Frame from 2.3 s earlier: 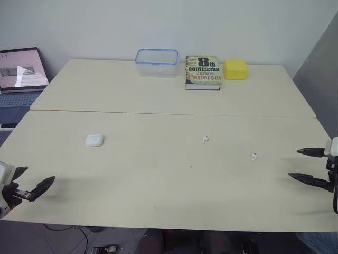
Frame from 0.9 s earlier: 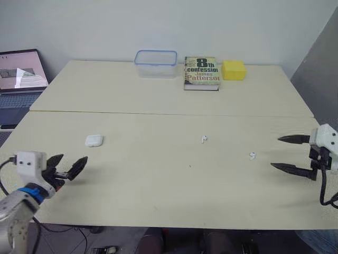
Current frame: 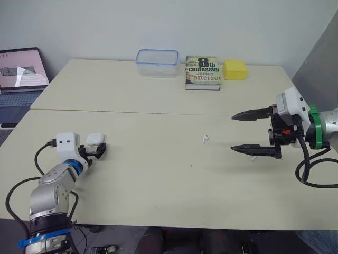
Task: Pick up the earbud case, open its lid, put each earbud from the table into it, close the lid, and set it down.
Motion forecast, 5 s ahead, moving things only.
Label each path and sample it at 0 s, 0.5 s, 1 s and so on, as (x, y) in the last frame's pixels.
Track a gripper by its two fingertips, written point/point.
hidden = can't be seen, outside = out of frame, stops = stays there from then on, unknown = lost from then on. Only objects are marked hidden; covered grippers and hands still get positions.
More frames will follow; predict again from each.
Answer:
white earbud case: (95, 140) (95, 140) (100, 144) (148, 149) (190, 151) (191, 151) (191, 149) (195, 151) (202, 157) (205, 160) (204, 160)
left gripper: (80, 142)/(105, 143) (82, 141)/(104, 142) (89, 143)/(109, 146) (142, 143)/(153, 157) (189, 140)/(192, 163) (190, 140)/(193, 163) (185, 139)/(190, 165) (186, 140)/(192, 167) (194, 143)/(200, 169) (198, 146)/(204, 170) (202, 154)/(206, 167)
right gripper: (231, 118)/(230, 148) (228, 119)/(228, 149) (226, 121)/(226, 151) (210, 138)/(208, 156) (192, 153)/(189, 162) (190, 154)/(188, 160) (191, 152)/(189, 157) (196, 153)/(195, 159) (203, 155)/(204, 164) (206, 156)/(207, 166) (206, 156)/(207, 166)

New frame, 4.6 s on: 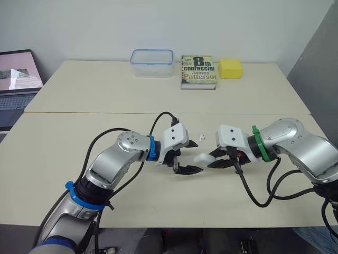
white earbud case: (204, 160) (204, 160) (196, 158) (187, 155) (187, 156) (188, 157) (178, 143) (164, 129) (162, 130) (163, 131) (164, 132)
left gripper: (199, 146)/(204, 170) (202, 156)/(206, 167) (194, 155)/(199, 165) (185, 154)/(192, 161) (185, 154)/(192, 162) (186, 157)/(193, 165) (176, 145)/(184, 150) (163, 131)/(172, 135) (160, 132)/(170, 135) (161, 133)/(171, 136) (162, 134)/(172, 137)
right gripper: (206, 156)/(207, 166) (205, 156)/(206, 166) (218, 141)/(223, 168) (199, 129)/(202, 159) (192, 131)/(194, 158) (194, 127)/(195, 154) (206, 124)/(205, 149) (227, 134)/(219, 157) (237, 153)/(228, 173) (226, 146)/(214, 157) (215, 139)/(201, 140)

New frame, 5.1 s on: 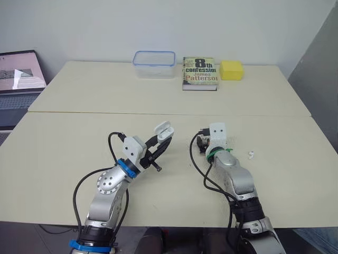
white earbud case: (164, 132) (164, 133) (163, 136) (162, 140) (163, 140) (165, 141) (165, 141) (165, 140) (168, 134) (171, 129) (171, 127)
white earbud: (205, 139) hidden (229, 172) (252, 185) (259, 189) (259, 189) (259, 189) (247, 179) (217, 152) (186, 126) (168, 124)
left gripper: (163, 134)/(172, 137) (162, 135)/(171, 138) (161, 138)/(170, 142) (160, 142)/(170, 146) (160, 142)/(170, 146) (163, 142)/(172, 146) (163, 143)/(172, 147) (163, 141)/(172, 145) (166, 136)/(176, 140) (169, 131)/(179, 134) (170, 130)/(180, 133)
right gripper: (212, 137)/(199, 137) (215, 148)/(211, 151) (227, 168)/(226, 174) (246, 182)/(249, 189) (252, 178)/(260, 194) (251, 175)/(258, 193) (254, 178)/(258, 195) (244, 171)/(247, 187) (215, 146)/(215, 158) (186, 122)/(183, 130) (168, 121)/(164, 128)

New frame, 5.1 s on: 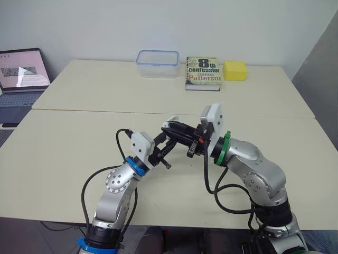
white earbud case: (171, 127) (172, 128) (171, 129) (171, 130) (172, 129) (173, 128) (174, 129) (174, 129) (174, 129) (173, 131) (171, 134)
white earbud: (165, 125) (168, 128) (168, 129) (169, 131) (170, 132) (171, 131) (172, 131) (172, 131) (172, 132) (171, 134) (170, 137)
right gripper: (165, 122)/(161, 129) (168, 124)/(164, 130) (168, 126)/(164, 132) (170, 126)/(160, 136) (188, 120)/(172, 138) (224, 124)/(208, 139) (256, 147)/(235, 151) (260, 153)/(245, 153) (258, 153)/(250, 154) (260, 162)/(258, 168) (263, 173)/(267, 185)

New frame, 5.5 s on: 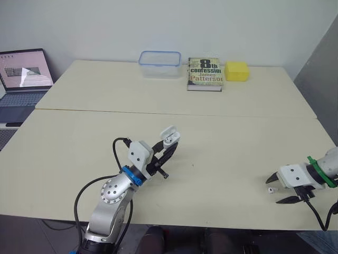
white earbud case: (170, 137) (172, 136) (172, 136) (171, 136) (172, 134) (174, 130) (175, 130) (175, 130) (175, 131) (174, 131) (180, 131)
white earbud: (168, 140) (170, 139) (170, 139) (170, 138) (171, 136) (173, 133) (173, 133) (173, 133) (174, 134) (173, 134) (178, 134)
white earbud: (273, 190) (274, 191) hidden hidden hidden (185, 110) (182, 117) (180, 124) (180, 128) (179, 130) (185, 130)
left gripper: (168, 139)/(178, 142) (170, 138)/(180, 142) (170, 138)/(180, 141) (169, 138)/(179, 141) (170, 136)/(180, 139) (173, 133)/(183, 136) (173, 132)/(183, 136) (173, 132)/(183, 136) (174, 133)/(184, 137) (172, 133)/(182, 137) (177, 133)/(187, 138)
right gripper: (266, 183)/(276, 203) (269, 179)/(277, 199) (268, 183)/(270, 199) (268, 185)/(269, 194) (240, 159)/(239, 165) (194, 114)/(190, 121) (181, 112)/(177, 119) (179, 119)/(176, 126) (180, 123)/(176, 130) (195, 119)/(186, 143) (197, 101)/(197, 104)

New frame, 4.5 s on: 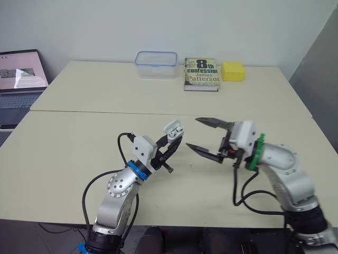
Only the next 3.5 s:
white earbud case: (174, 131) (180, 131) (190, 142) (198, 149) (200, 154) (202, 160) (192, 153) (183, 151)
white earbud: (173, 134) (178, 134) (187, 144) (194, 151) (195, 153) hidden hidden hidden
white earbud: (179, 130) (185, 130) (195, 141) (203, 150) (204, 153) hidden hidden hidden
left gripper: (172, 133)/(182, 137) (177, 133)/(187, 138) (187, 144)/(196, 150) (194, 152)/(203, 160) (196, 155)/(205, 164) (198, 158)/(207, 168) (190, 152)/(197, 158) (186, 154)/(191, 158)
right gripper: (195, 119)/(186, 143) (197, 101)/(197, 104) (189, 113)/(189, 115) (200, 130)/(201, 132) (203, 141)/(203, 143) (205, 149)/(206, 151) (212, 152)/(212, 153) (213, 157)/(213, 159)

